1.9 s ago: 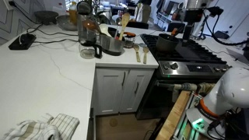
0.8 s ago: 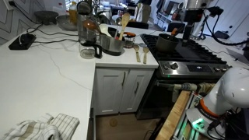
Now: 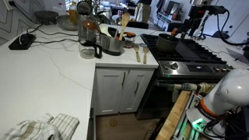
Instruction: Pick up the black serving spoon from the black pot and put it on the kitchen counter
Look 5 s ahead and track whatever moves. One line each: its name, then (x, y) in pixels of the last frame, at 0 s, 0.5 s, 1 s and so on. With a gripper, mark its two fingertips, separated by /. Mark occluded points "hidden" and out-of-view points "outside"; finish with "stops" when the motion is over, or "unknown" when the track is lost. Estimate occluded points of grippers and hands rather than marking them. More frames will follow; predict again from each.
black serving spoon: (172, 37) (172, 37) (172, 37) (172, 37) (172, 37) (172, 37) (172, 37) (172, 37) (171, 36) (170, 32) (169, 30)
gripper: (190, 37)/(183, 39) (191, 32)/(181, 31) (190, 32)/(179, 30) (188, 32)/(178, 30) (183, 33)/(173, 30) (180, 36)/(171, 32) (177, 38)/(169, 35) (173, 39)/(170, 38) (172, 38)/(170, 38) (175, 31)/(173, 30) (176, 25)/(174, 24)

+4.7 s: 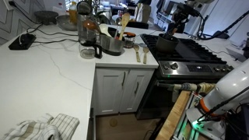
black serving spoon: (170, 31) (169, 29) (168, 28) (169, 26) (170, 25) (163, 30) (156, 37) (149, 42) (147, 48) (146, 51) (148, 54)
gripper: (176, 28)/(174, 27) (175, 24)/(173, 23) (174, 23)/(172, 22) (177, 18)/(175, 17) (176, 18)/(174, 16) (166, 24)/(165, 23) (158, 31)/(157, 30) (152, 37)/(150, 36) (149, 43)/(147, 42) (148, 46)/(146, 45) (151, 43)/(144, 42)

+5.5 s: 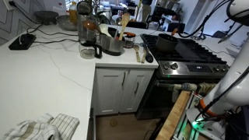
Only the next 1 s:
gripper: (157, 30)/(147, 29) (167, 27)/(158, 25) (179, 32)/(169, 30)

